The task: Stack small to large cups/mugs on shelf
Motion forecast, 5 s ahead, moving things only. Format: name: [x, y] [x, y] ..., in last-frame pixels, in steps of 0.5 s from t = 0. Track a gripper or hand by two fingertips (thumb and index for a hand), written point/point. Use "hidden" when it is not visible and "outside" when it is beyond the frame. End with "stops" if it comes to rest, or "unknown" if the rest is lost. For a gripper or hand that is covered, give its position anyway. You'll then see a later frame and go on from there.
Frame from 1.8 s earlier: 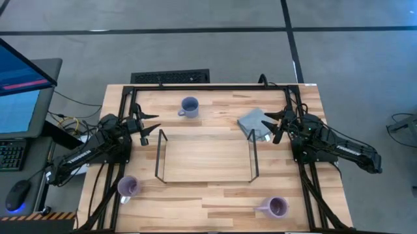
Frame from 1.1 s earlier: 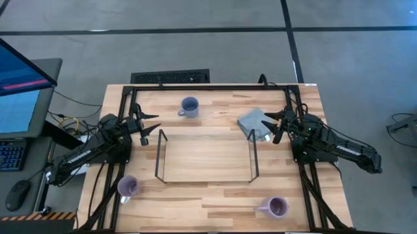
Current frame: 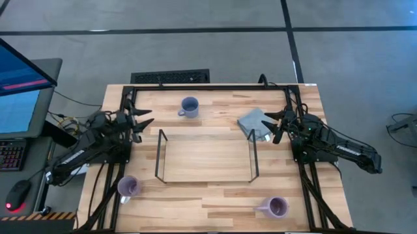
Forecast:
human hand: outside outside outside outside [169, 233]/[168, 227] [171, 232]/[170, 226] [174, 231]/[172, 224] [175, 232]/[174, 225] stops
robot's left gripper: [152, 110]/[154, 118] [153, 103]/[155, 110] [168, 90]/[170, 98] [184, 89]/[184, 93] [191, 92]/[190, 94] [193, 91]/[192, 92] [194, 88]/[193, 93] [196, 91]/[194, 95] [194, 96]/[192, 100] stops

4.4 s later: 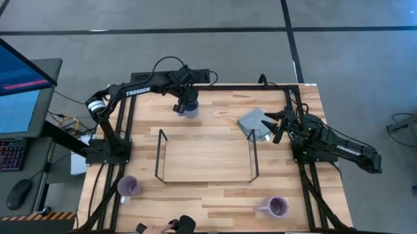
blue mug: [189, 107] [189, 107] [189, 107] [189, 107] [191, 107] [191, 107] [189, 110] [186, 114] [187, 123] [190, 135] [190, 151]
robot's left gripper: [194, 96]/[193, 100] [195, 97]/[193, 101] [195, 95]/[194, 100] [197, 97]/[196, 101] [196, 98]/[196, 99] [194, 100]/[194, 101] [191, 103]/[191, 103] [187, 105]/[187, 105] [190, 111]/[190, 111] [189, 121]/[190, 121] [189, 141]/[189, 141]

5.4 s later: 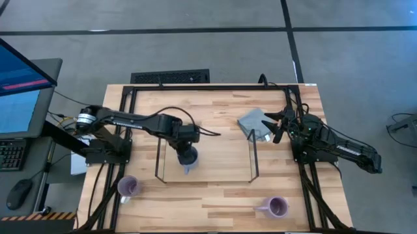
blue mug: [188, 159] [182, 158] stops
robot's left gripper: [187, 148]/[187, 149] [180, 147]/[180, 147] [178, 147]/[178, 147] [177, 147]/[178, 148] [178, 147]/[178, 148] [179, 147]/[180, 150] [181, 144]/[183, 150] [179, 143]/[182, 149] [180, 142]/[183, 149] [183, 122]/[186, 129] [168, 116]/[170, 125]

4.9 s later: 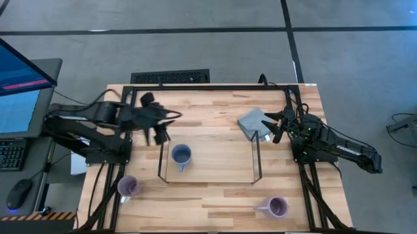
robot's left gripper: [172, 112]/[175, 120] [157, 144]/[156, 152] [152, 149]/[150, 157] [150, 152]/[147, 160] [148, 155]/[144, 163] [144, 154]/[142, 162] [140, 155]/[138, 163] [136, 161]/[134, 168] [134, 169]/[132, 177] [135, 174]/[133, 182] [136, 176]/[134, 184]

